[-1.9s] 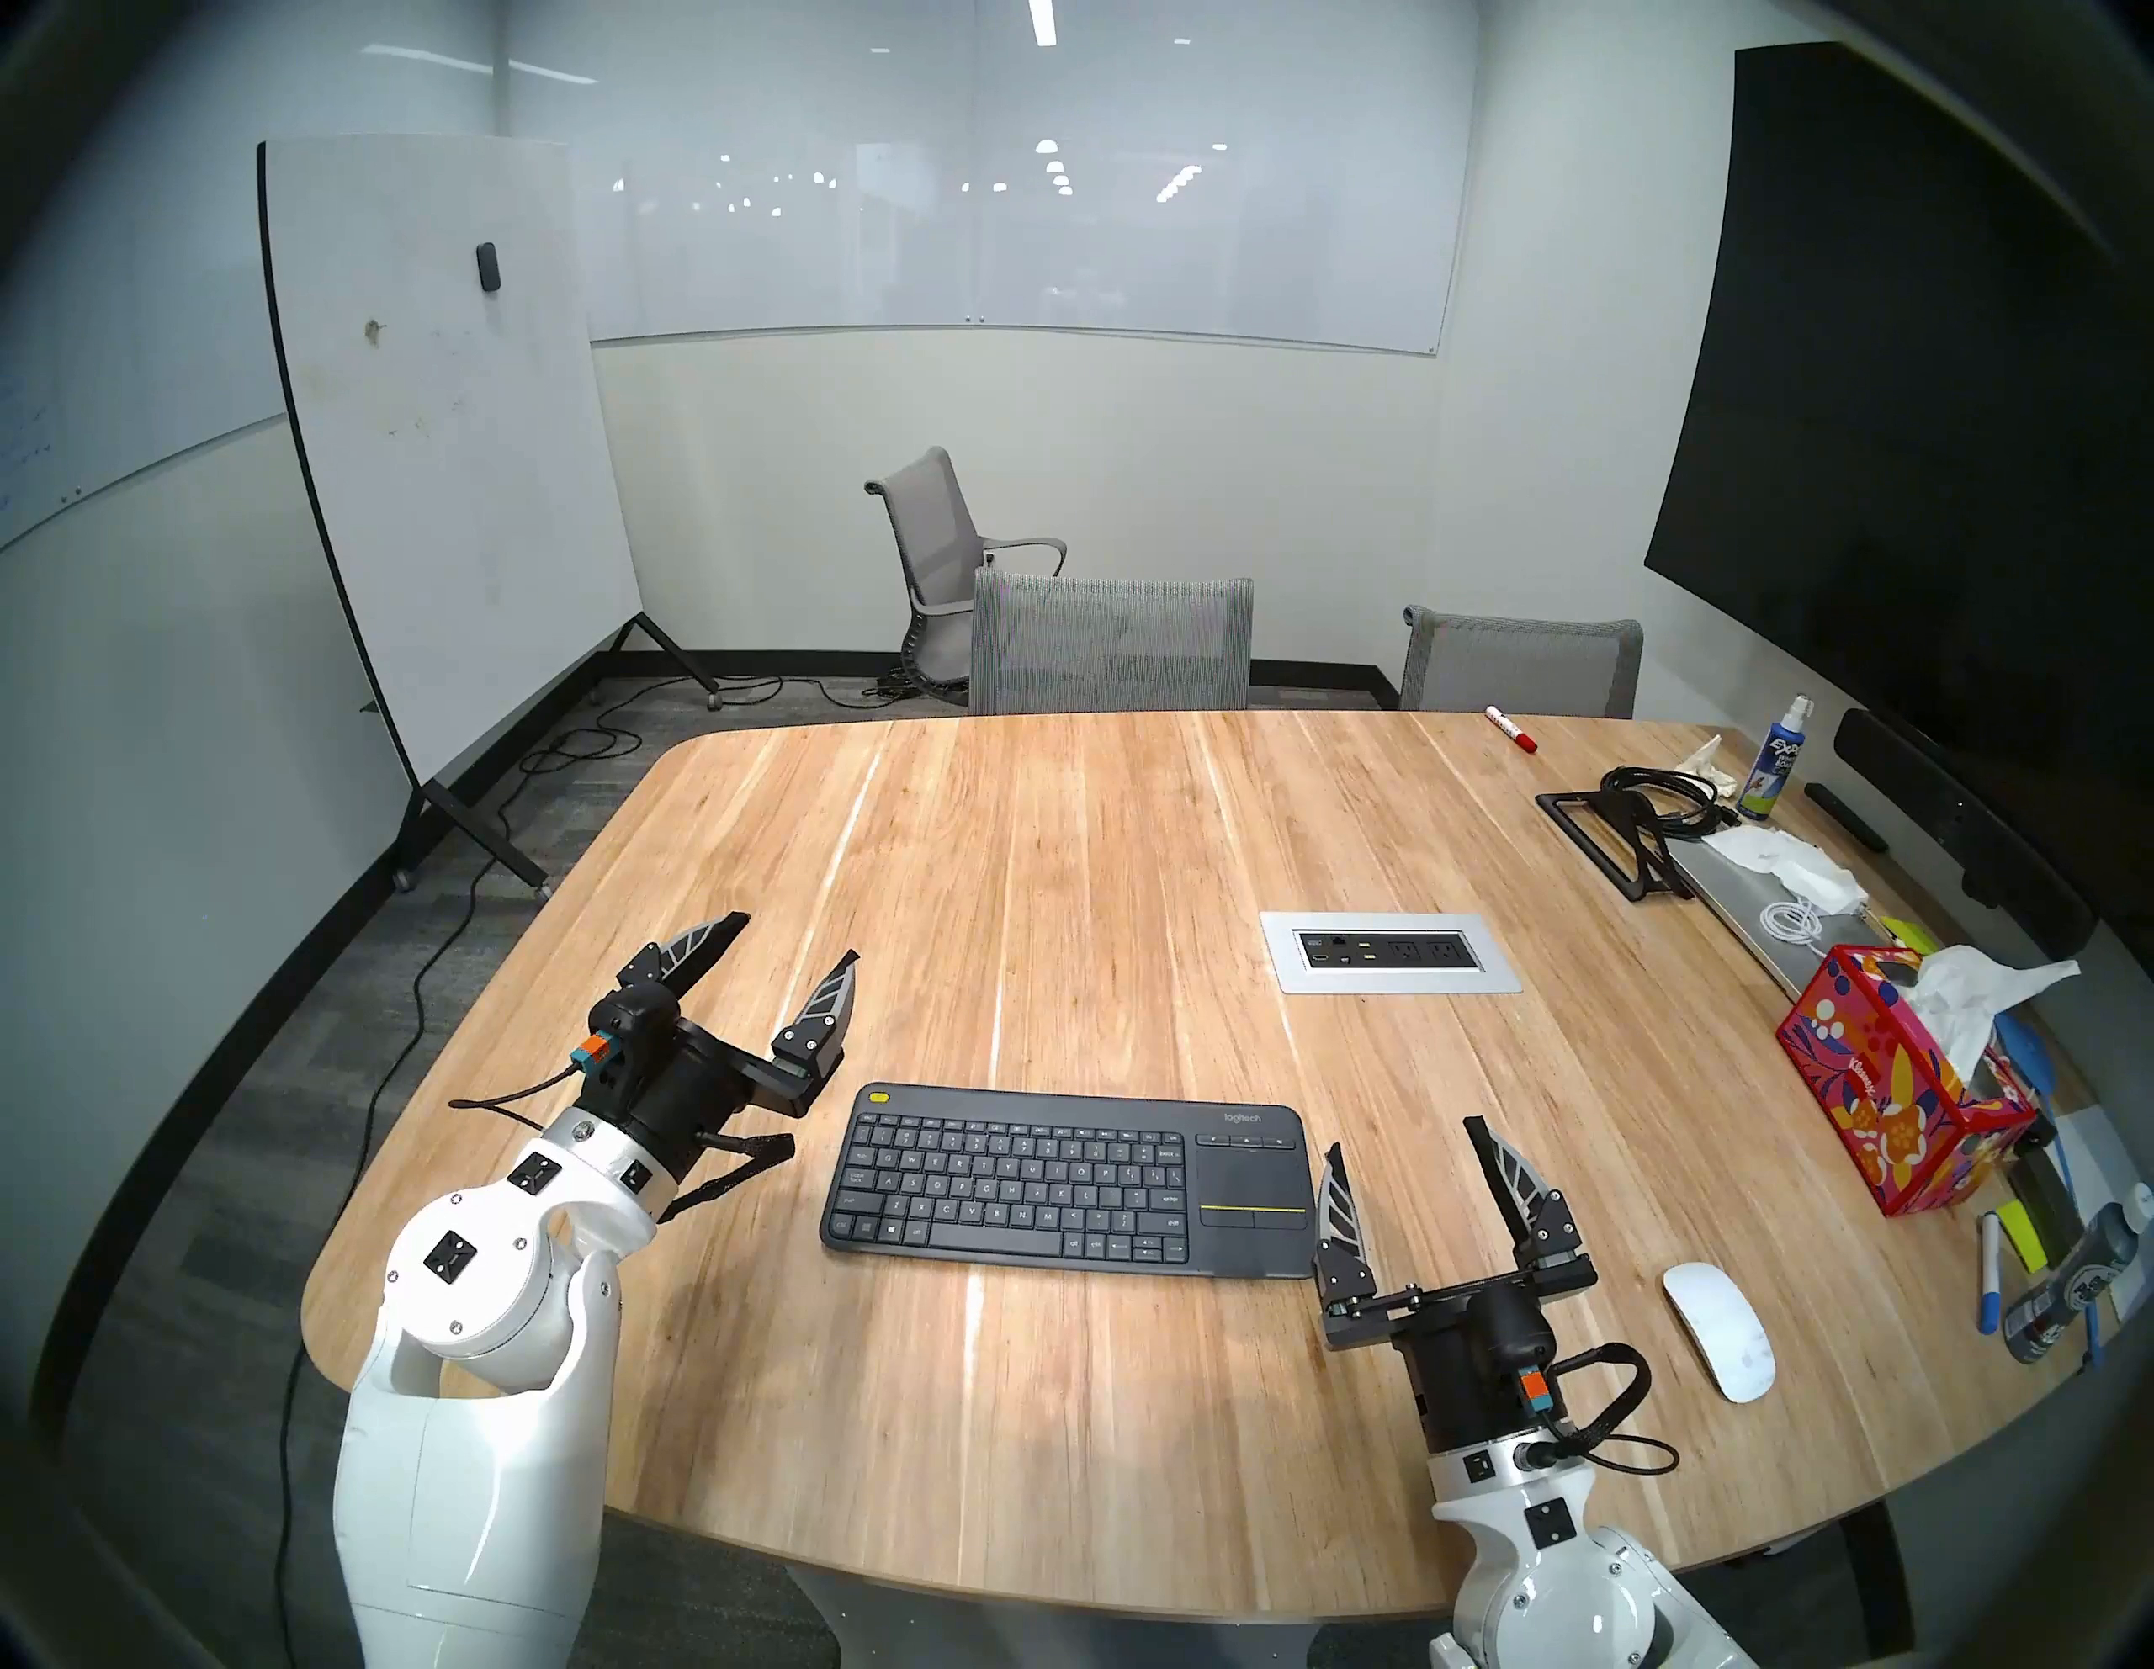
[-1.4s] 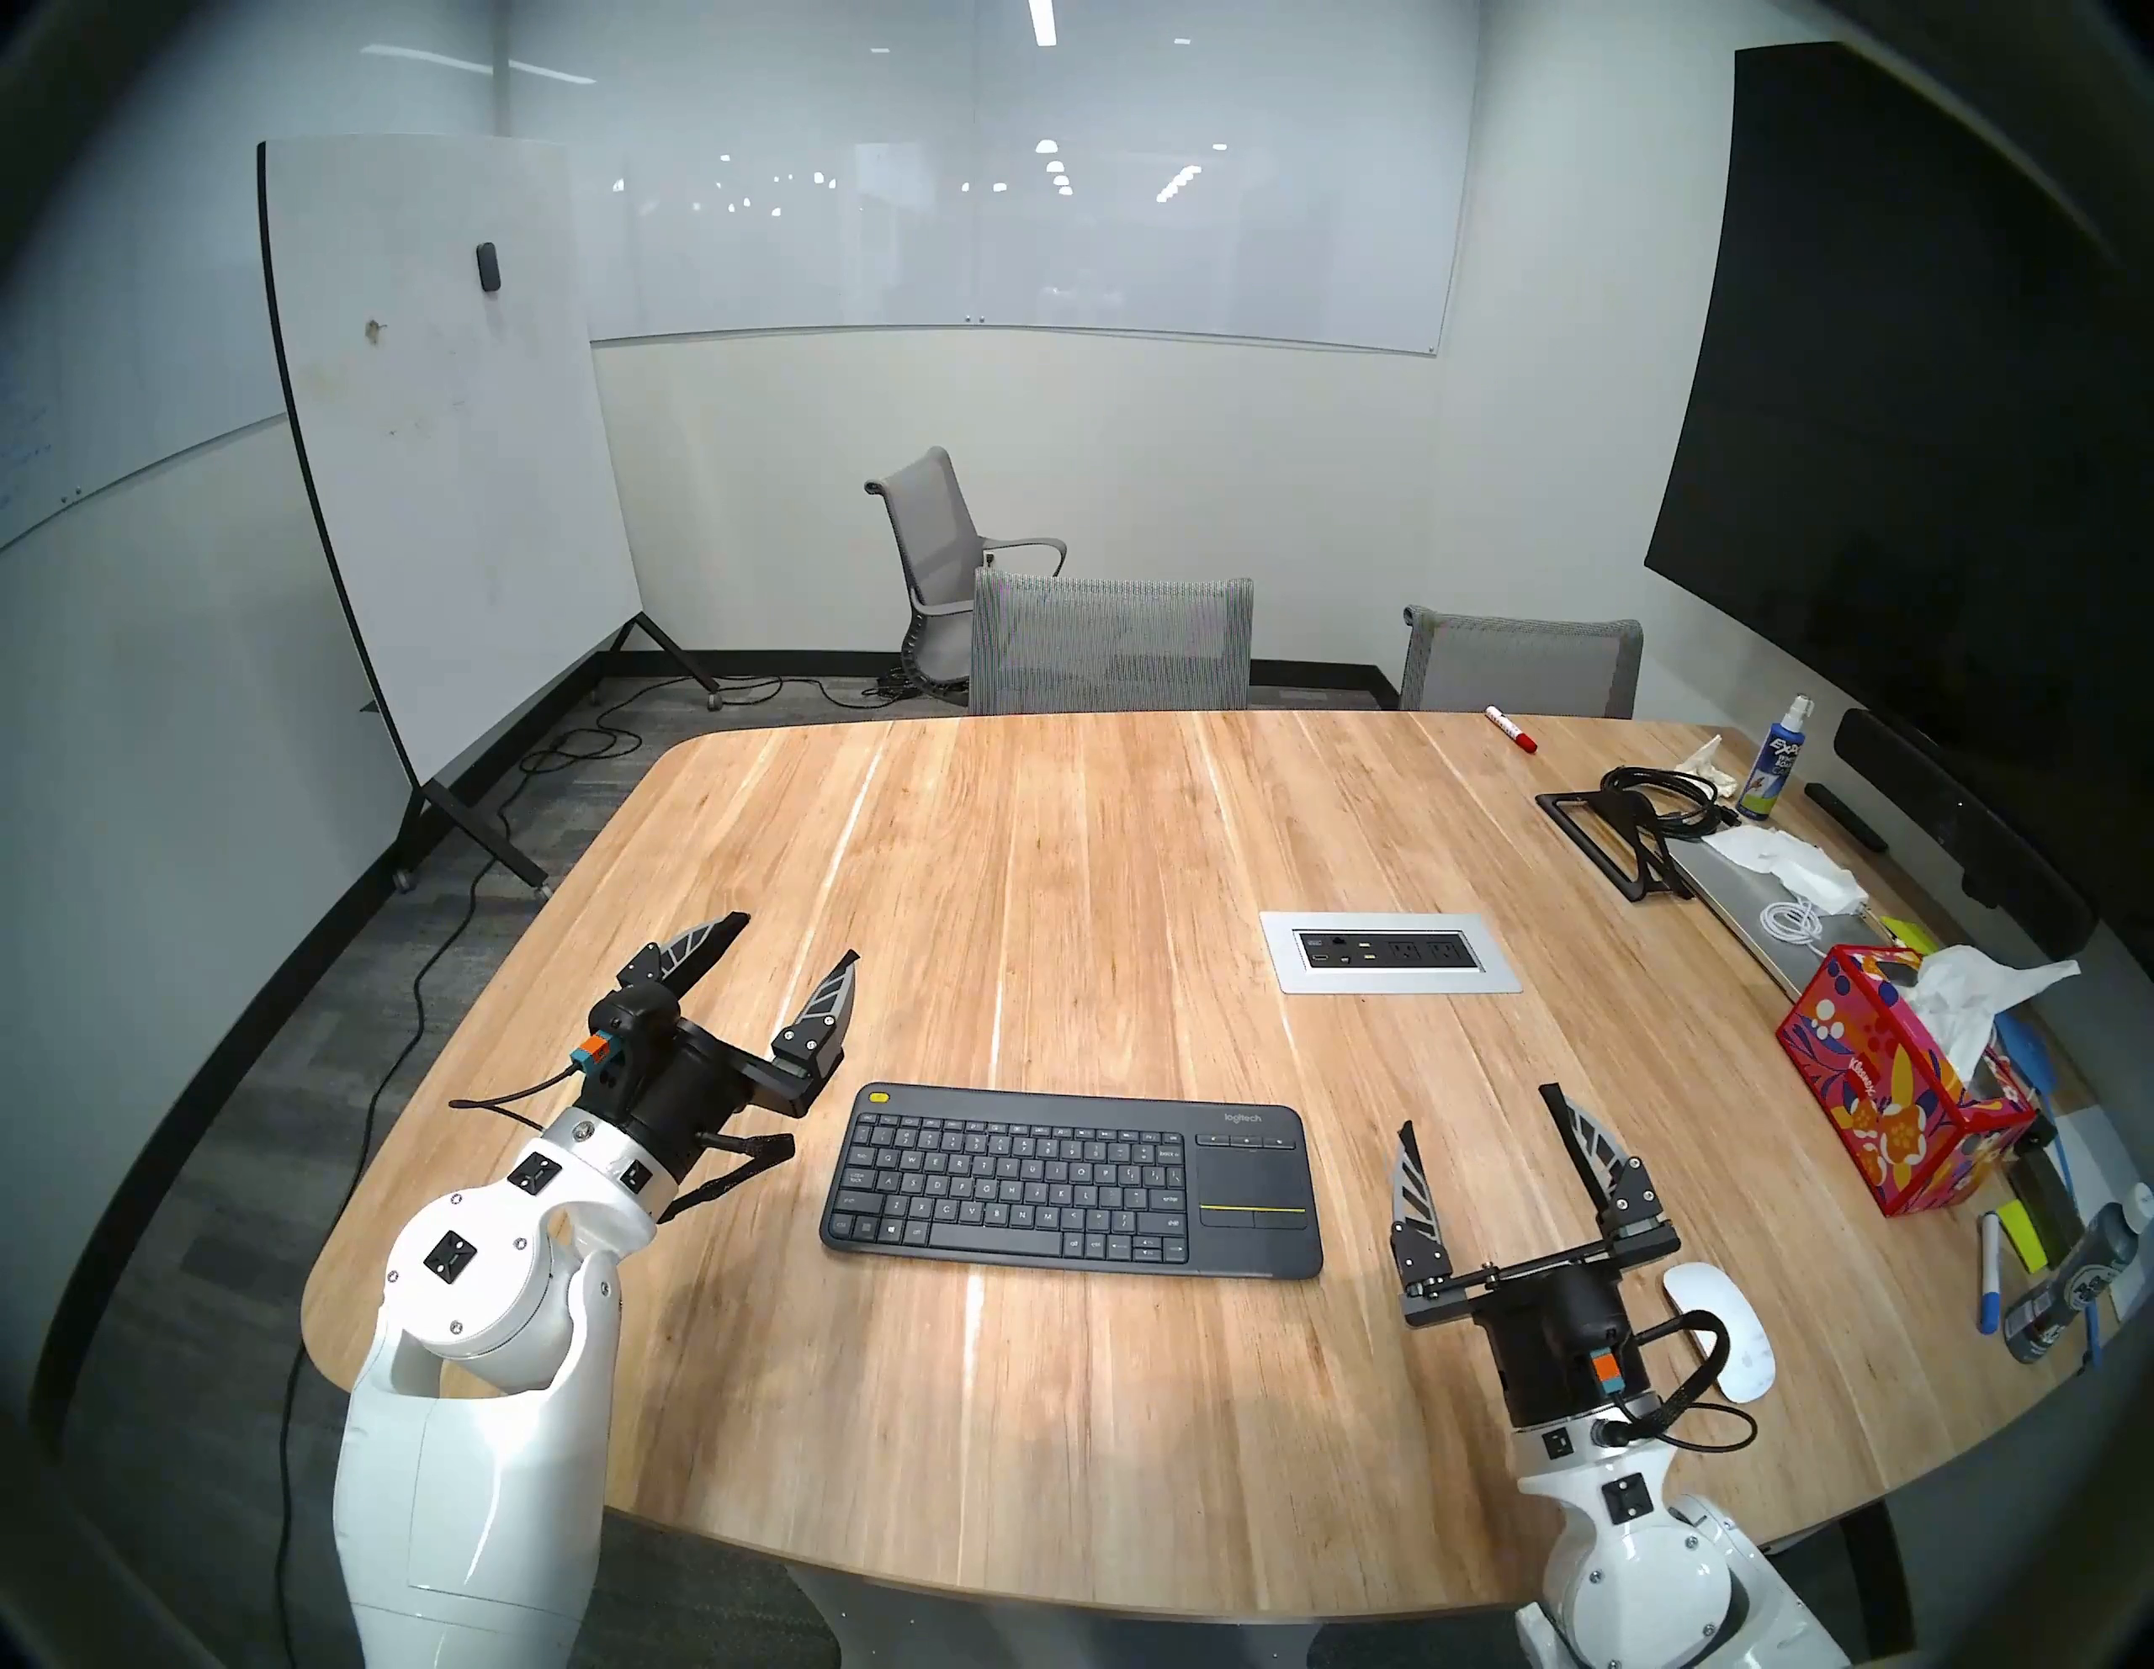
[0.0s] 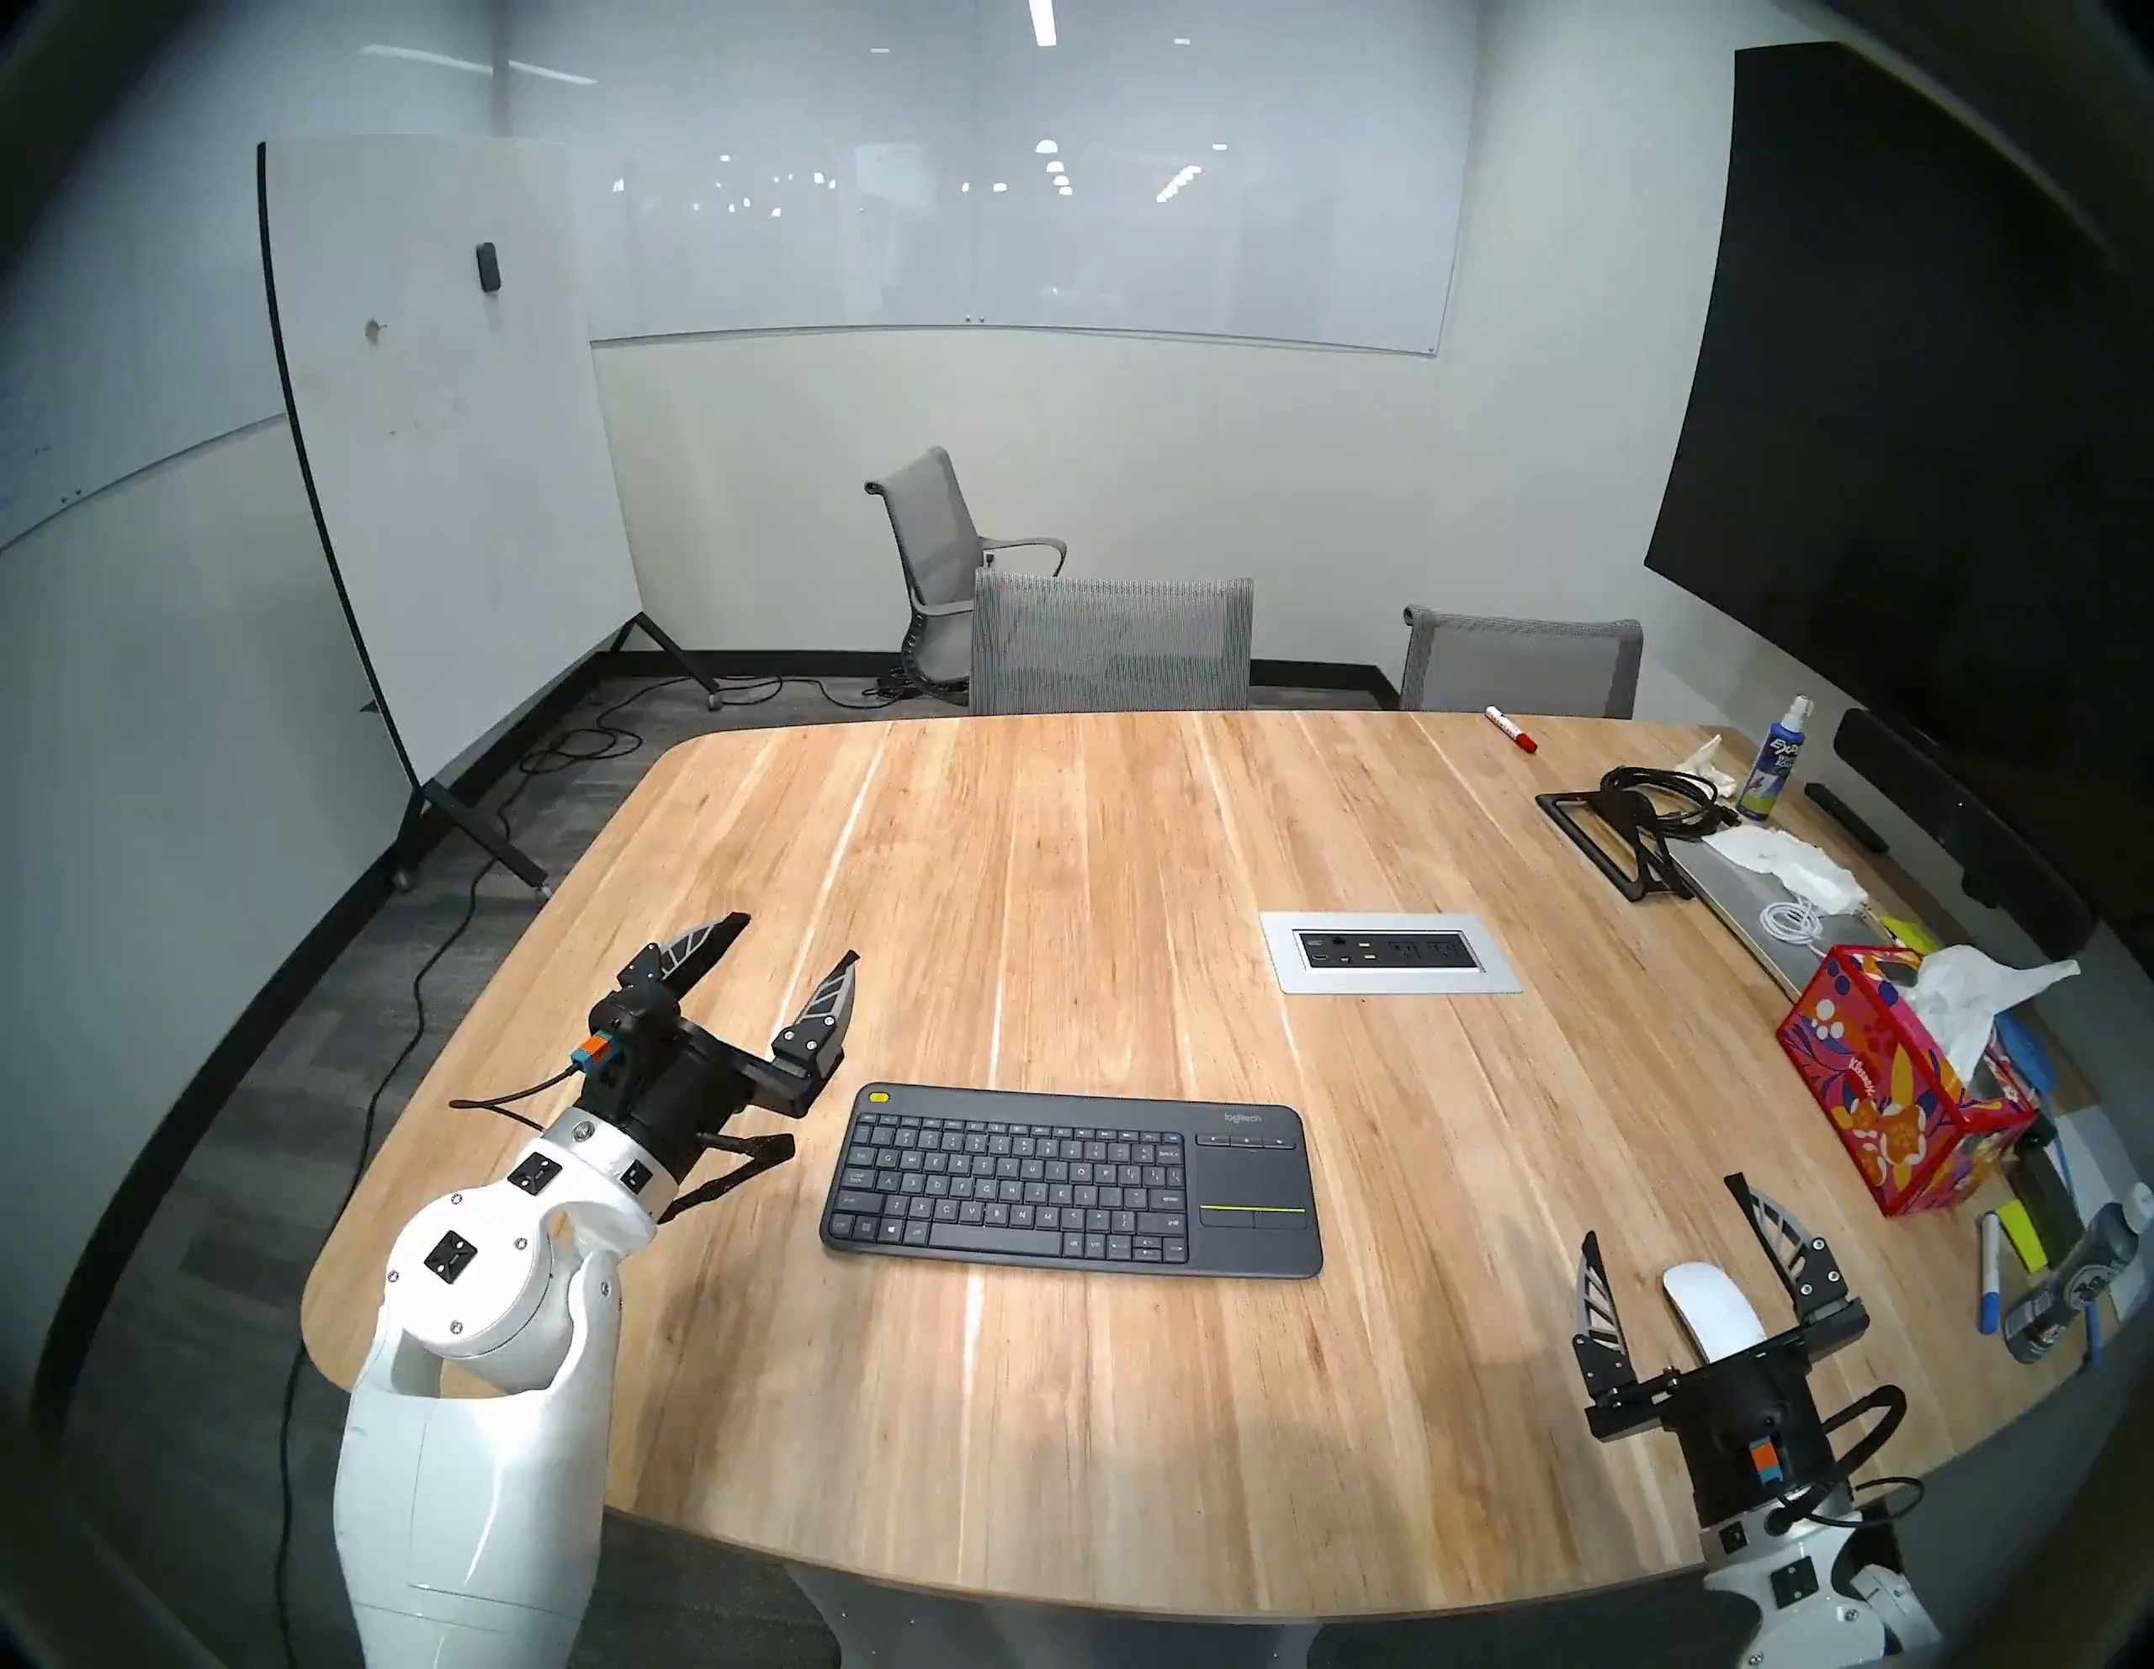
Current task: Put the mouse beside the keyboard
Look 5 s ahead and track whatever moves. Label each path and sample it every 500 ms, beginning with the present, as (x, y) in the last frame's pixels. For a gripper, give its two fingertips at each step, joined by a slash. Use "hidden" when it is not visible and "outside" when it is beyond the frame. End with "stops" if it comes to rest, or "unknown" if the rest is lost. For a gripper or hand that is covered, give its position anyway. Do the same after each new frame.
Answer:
robot's right gripper: (1725, 1181)/(1593, 1232) (1834, 1181)/(1707, 1236) (1884, 1165)/(1769, 1229) (1868, 1178)/(1769, 1251) (1786, 1236)/(1696, 1297) (1772, 1240)/(1683, 1295) (1789, 1242)/(1699, 1292) (1774, 1307)/(1689, 1355) (1751, 1303)/(1666, 1345) (1780, 1301)/(1692, 1330) (1776, 1297)/(1689, 1323)

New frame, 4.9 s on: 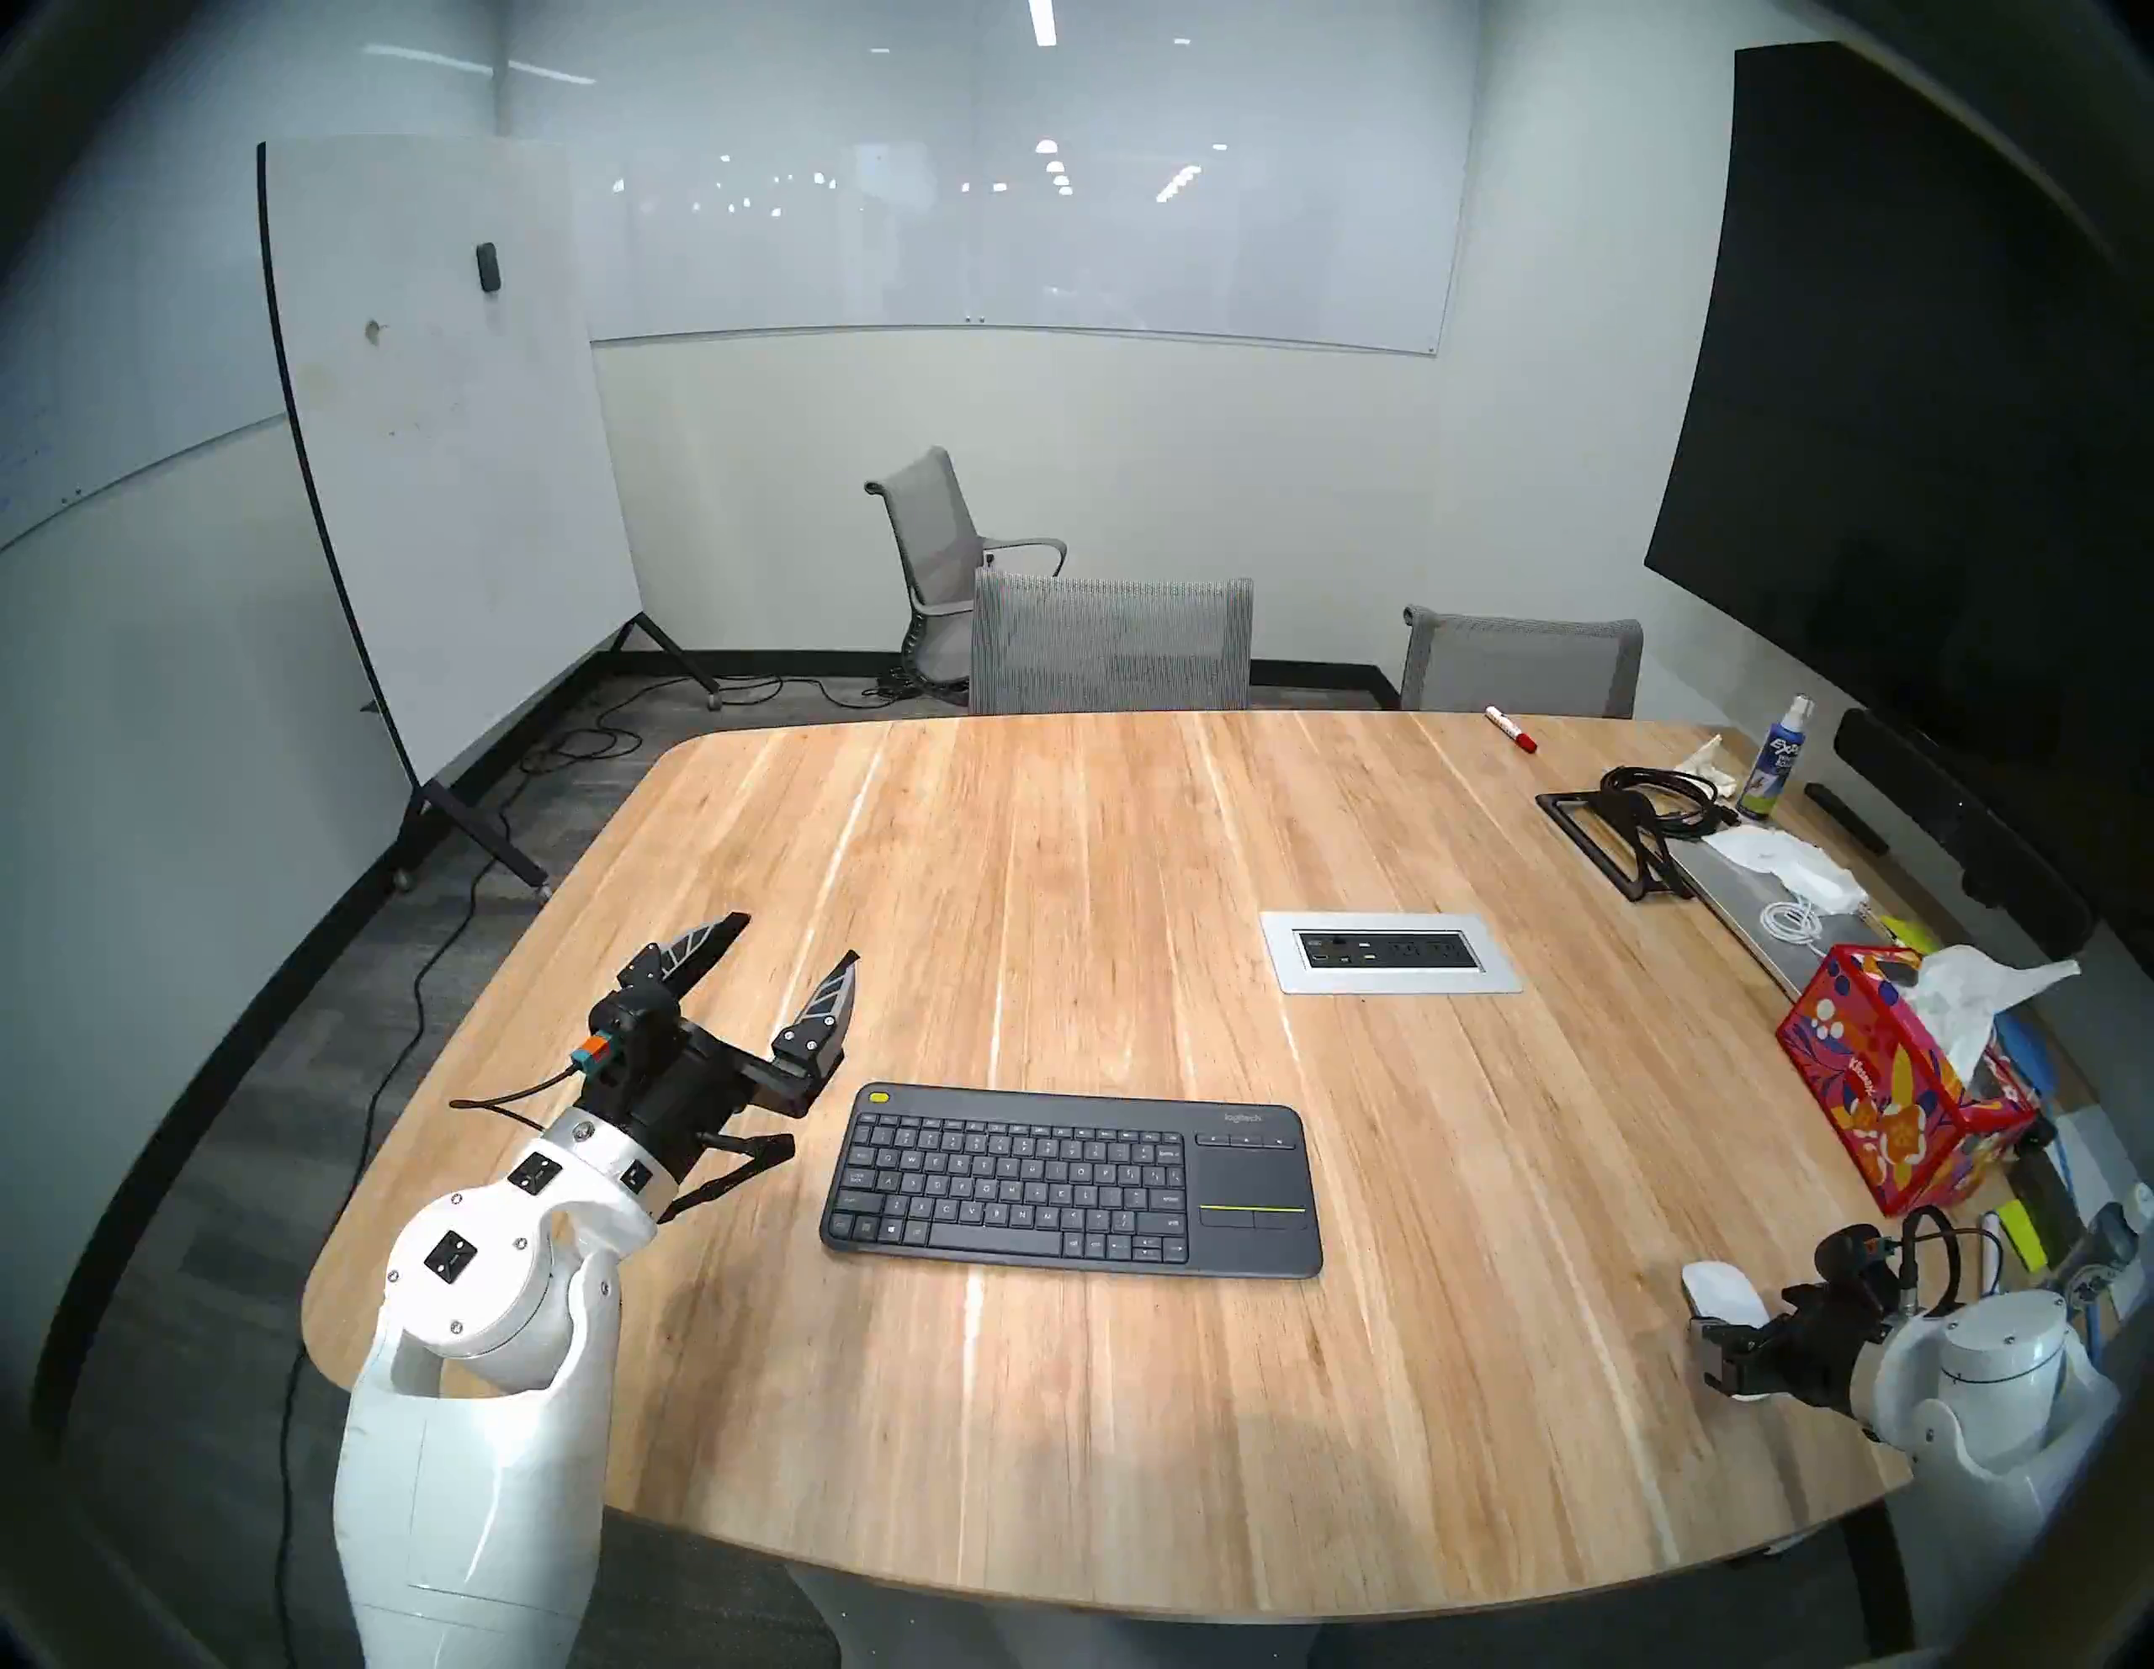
white computer mouse: (1733, 1329) (1733, 1329) (1736, 1329) (1713, 1314) (1646, 1276) (1570, 1237) (1514, 1210) (1484, 1204) (1458, 1202) (1436, 1202) (1429, 1203)
robot's right gripper: (1778, 1297)/(1692, 1324) (1770, 1310)/(1683, 1331) (1775, 1308)/(1688, 1324) (1728, 1306)/(1687, 1314) (1653, 1270)/(1610, 1277) (1575, 1231)/(1530, 1235) (1523, 1207)/(1476, 1211) (1484, 1186)/(1437, 1191) (1461, 1187)/(1415, 1190) (1451, 1196)/(1404, 1198) (1448, 1203)/(1402, 1205)

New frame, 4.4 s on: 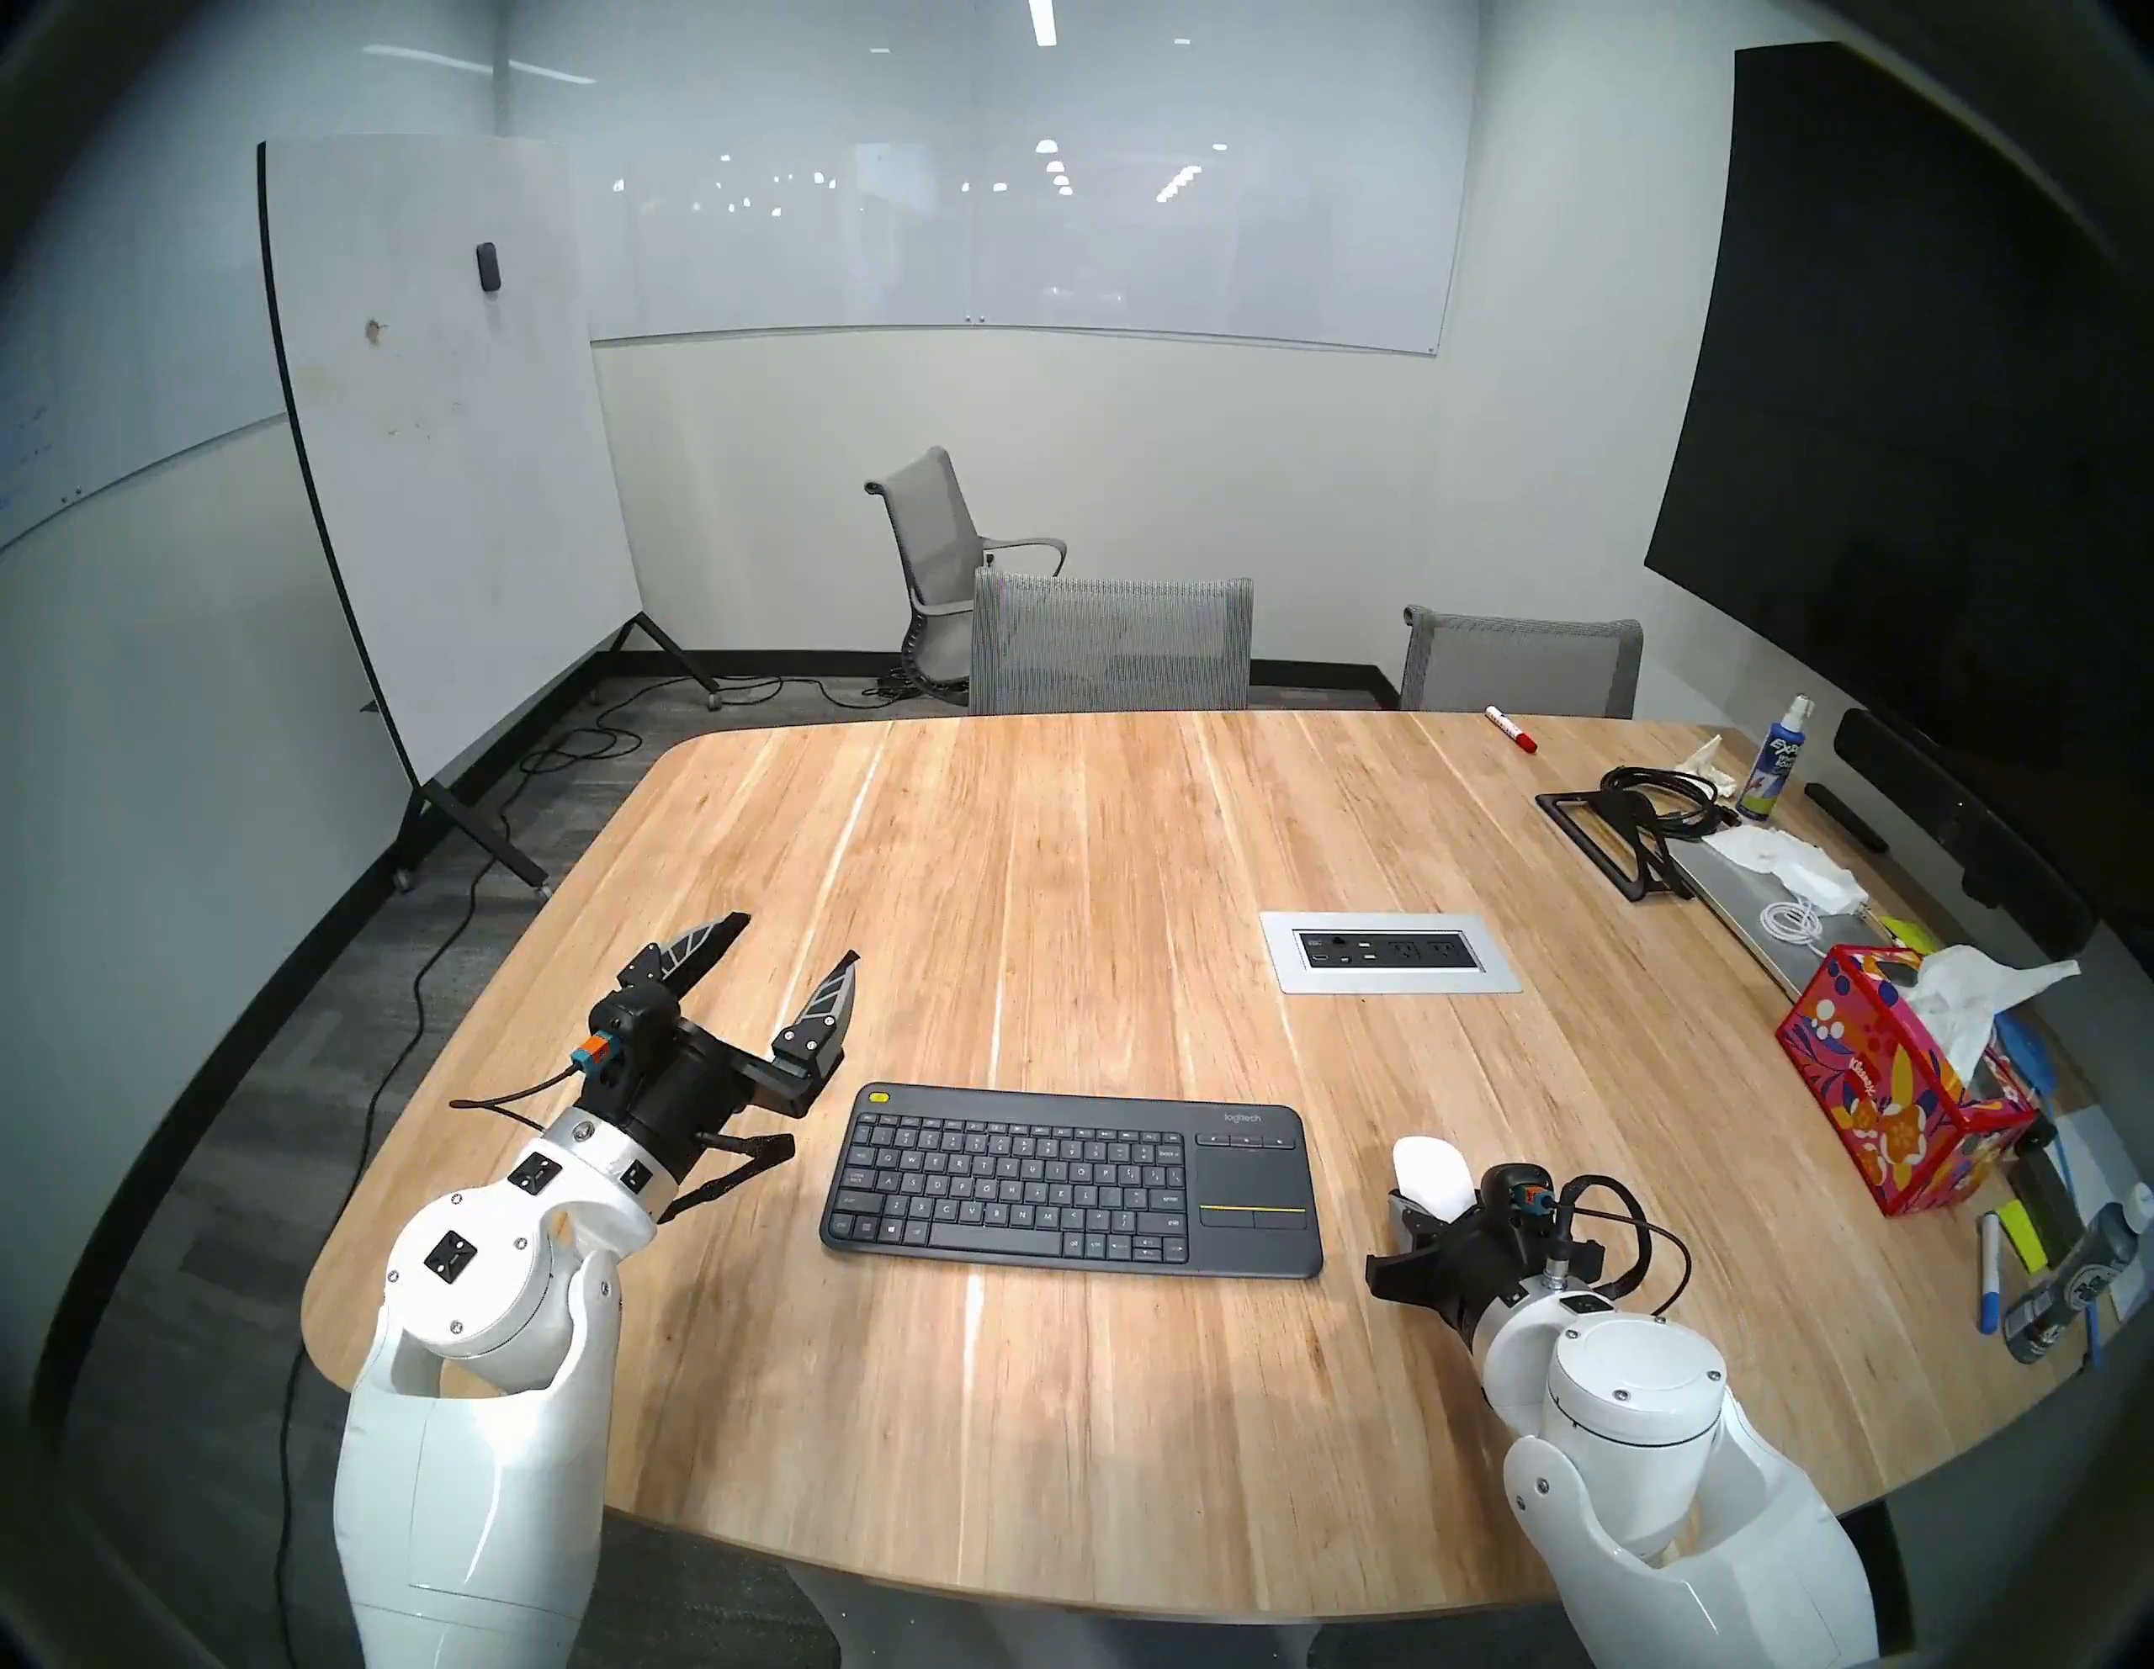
robot's right gripper: (1450, 1194)/(1404, 1196) (1450, 1202)/(1404, 1204) (1437, 1196)/(1391, 1199) (1435, 1192)/(1390, 1193) (1463, 1196)/(1365, 1200) (1471, 1171)/(1372, 1177) (1503, 1138)/(1396, 1149) (1528, 1172)/(1415, 1194) (1541, 1159)/(1421, 1189) (1573, 1151)/(1449, 1179) (1577, 1112)/(1444, 1141)

